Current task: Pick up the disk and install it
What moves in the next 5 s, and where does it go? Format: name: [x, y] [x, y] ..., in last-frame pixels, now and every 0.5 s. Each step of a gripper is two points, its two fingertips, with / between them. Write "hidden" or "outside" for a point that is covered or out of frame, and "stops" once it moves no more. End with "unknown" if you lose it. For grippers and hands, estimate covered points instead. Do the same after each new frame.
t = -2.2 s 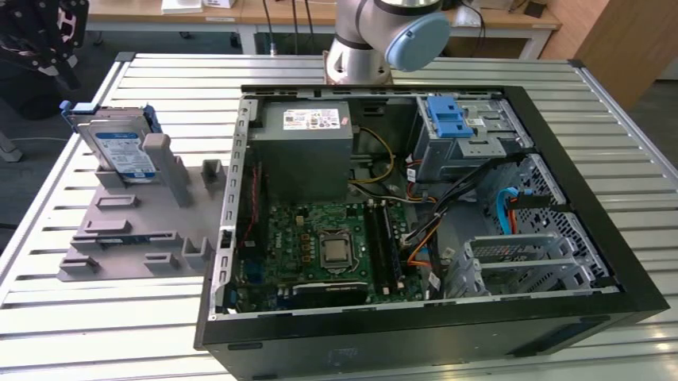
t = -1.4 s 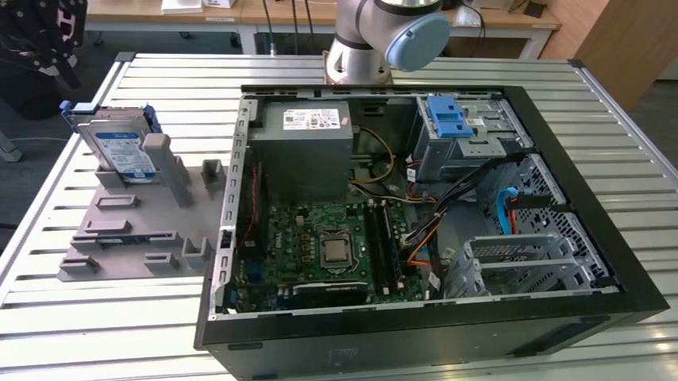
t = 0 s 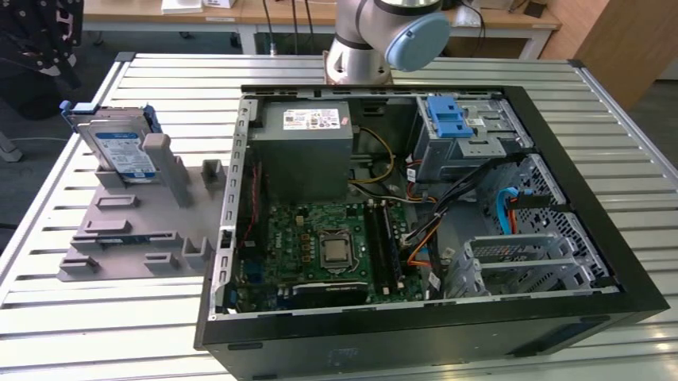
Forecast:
gripper: [75, 89]/[75, 90] [75, 89]/[74, 90] [75, 90]/[75, 90] [77, 92]/[77, 92] [78, 93]/[77, 94] [81, 90]/[74, 98] [85, 88]/[71, 104] [88, 89]/[70, 112] [89, 91]/[69, 117] [91, 96]/[73, 122] [91, 97]/[75, 123]

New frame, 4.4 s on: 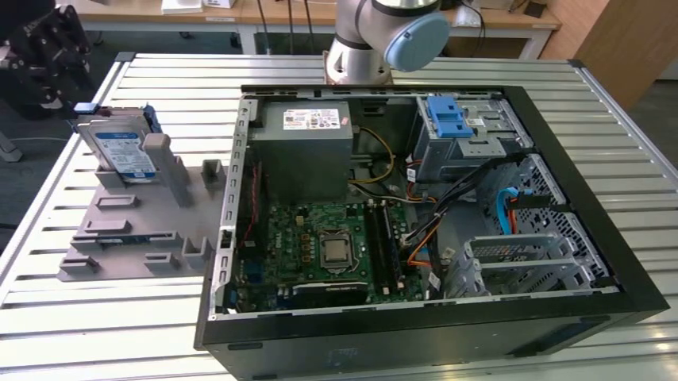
gripper: [90, 95]/[73, 121] [91, 97]/[75, 123] [91, 97]/[75, 124] [92, 101]/[77, 127] [95, 106]/[80, 132] [96, 109]/[82, 133] [96, 111]/[83, 133] [97, 113]/[85, 136] [98, 114]/[86, 136] stops

